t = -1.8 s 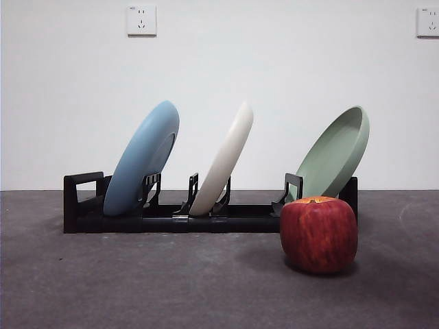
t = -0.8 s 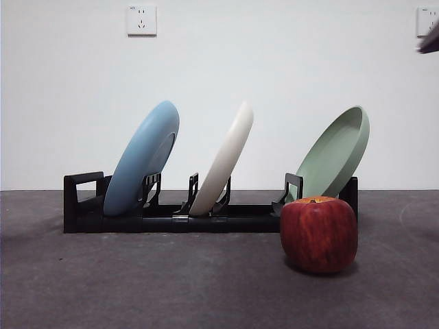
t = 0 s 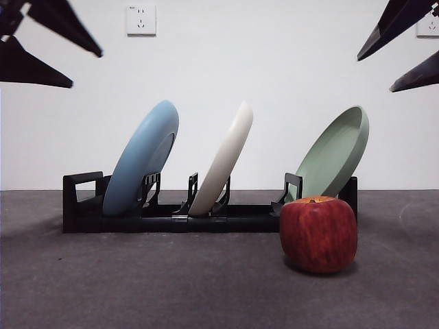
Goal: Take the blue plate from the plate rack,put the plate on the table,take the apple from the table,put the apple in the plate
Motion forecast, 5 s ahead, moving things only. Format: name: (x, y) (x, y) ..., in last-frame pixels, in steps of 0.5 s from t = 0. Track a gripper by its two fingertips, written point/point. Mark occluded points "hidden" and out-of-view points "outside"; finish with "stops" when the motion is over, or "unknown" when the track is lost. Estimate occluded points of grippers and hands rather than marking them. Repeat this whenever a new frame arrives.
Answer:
blue plate: (141, 158) (141, 158) (141, 158) (147, 121) hidden (15, 4) (94, 172) (135, 247) (142, 261) stops
left gripper: (102, 56)/(72, 85) (153, 71)/(123, 92) (174, 100)/(150, 109) (177, 81)/(160, 80) outside outside (136, 166)/(142, 150) (185, 277)/(180, 256) (281, 123)/(225, 125) outside outside
right gripper: (357, 59)/(390, 90) (360, 65)/(394, 96) (363, 70)/(398, 101) (368, 73)/(405, 105) (371, 70)/(408, 104) (371, 66)/(408, 100) (372, 66)/(408, 100) (372, 66)/(408, 100) (351, 53)/(394, 101) (293, 84)/(353, 112) (286, 200)/(347, 192)

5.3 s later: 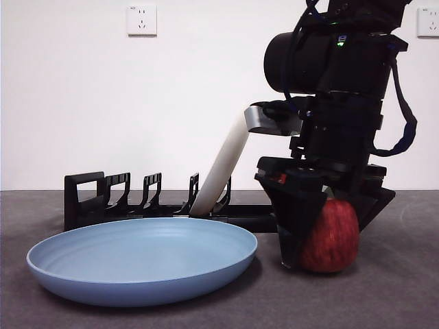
red apple: (321, 234) (243, 128) (148, 163) (147, 232) (140, 232) stops
right gripper: (287, 267)/(348, 240) (201, 145)/(270, 144) (102, 184)/(175, 179) (108, 261)/(180, 241) (108, 247)/(190, 227) (281, 32)/(357, 0) outside outside (342, 106)/(346, 113) stops

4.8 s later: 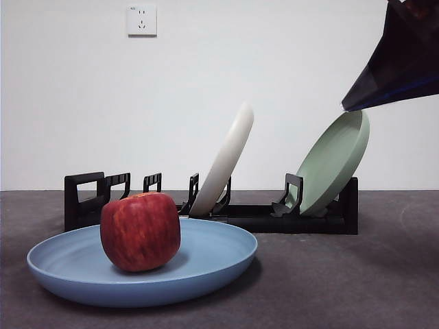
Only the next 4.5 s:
right gripper: (342, 104)/(346, 110) (342, 104)/(346, 110) (341, 104)/(345, 110) (341, 104)/(345, 110) (434, 43)/(436, 49) outside outside outside outside outside

